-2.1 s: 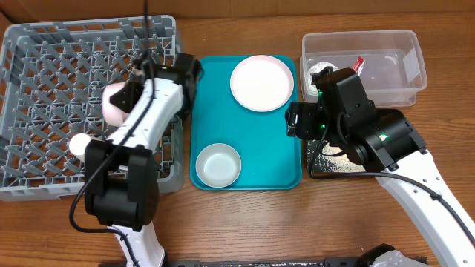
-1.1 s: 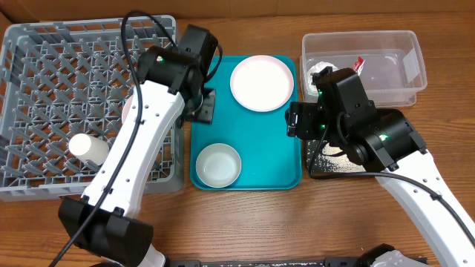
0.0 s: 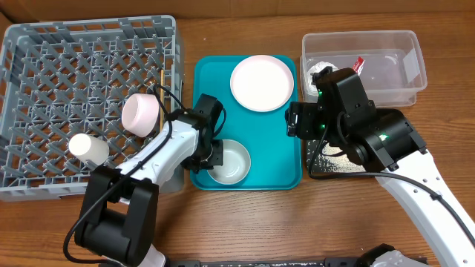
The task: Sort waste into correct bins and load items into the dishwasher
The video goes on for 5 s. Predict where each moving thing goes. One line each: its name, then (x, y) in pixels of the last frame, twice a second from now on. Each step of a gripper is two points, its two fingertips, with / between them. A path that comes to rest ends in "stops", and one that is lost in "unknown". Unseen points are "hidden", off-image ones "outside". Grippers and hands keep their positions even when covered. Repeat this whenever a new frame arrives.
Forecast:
pale grey bowl: (228, 162) (146, 96) (82, 78) (63, 102) (64, 103) (65, 103) (77, 102) (94, 110) (100, 116) stops
robot's left gripper: (208, 165)/(208, 165) (116, 102)/(117, 102) (40, 104)/(40, 104) (49, 106)/(49, 106) (48, 105)/(48, 105) (51, 105)/(52, 105) (68, 96)/(72, 97) (88, 95)/(98, 97) (100, 83)/(124, 82) (200, 83)/(214, 82) (239, 101)/(254, 98)

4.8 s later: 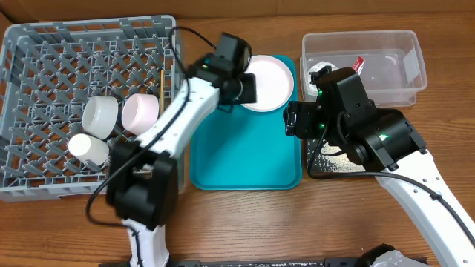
pink plate: (261, 83) (266, 102) (235, 82) (146, 57) (59, 58) (18, 89) (30, 85) (43, 93) (51, 100) stops
robot's left gripper: (237, 93)/(253, 91) (239, 111)/(248, 109) (212, 101)/(212, 101) (91, 64)/(91, 64) (30, 74)/(30, 74) outside (6, 83)/(6, 83) (21, 85)/(21, 85) (46, 79)/(52, 80) (74, 72)/(93, 79) (81, 95)/(118, 93)
robot's right gripper: (285, 114)/(317, 115) (286, 116)/(318, 116) (286, 117)/(316, 117) (286, 117)/(316, 118) (286, 117)/(316, 117) (285, 117)/(316, 117) (286, 117)/(316, 118) (285, 115)/(315, 116) (284, 113)/(314, 114) (285, 114)/(314, 115) (286, 106)/(317, 104)

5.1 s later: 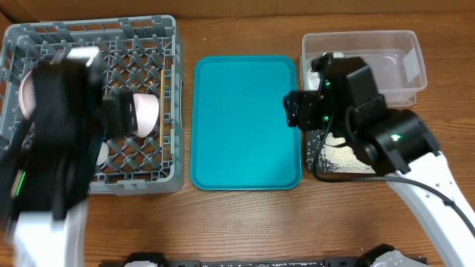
robot's left gripper: (66, 113)/(122, 108) (53, 162)/(117, 153) (56, 162)/(119, 154) (57, 162)/(119, 154) (57, 162)/(119, 154) (57, 162)/(119, 154) (57, 162)/(119, 154) (57, 162)/(120, 154) (57, 140)/(116, 128) (97, 153)/(144, 146) (119, 154)/(161, 150)
robot's right gripper: (285, 98)/(318, 95) (288, 101)/(330, 96) (300, 116)/(344, 111) (364, 103)/(417, 101) (354, 142)/(398, 141) (350, 146)/(391, 145) (346, 149)/(386, 148) stops

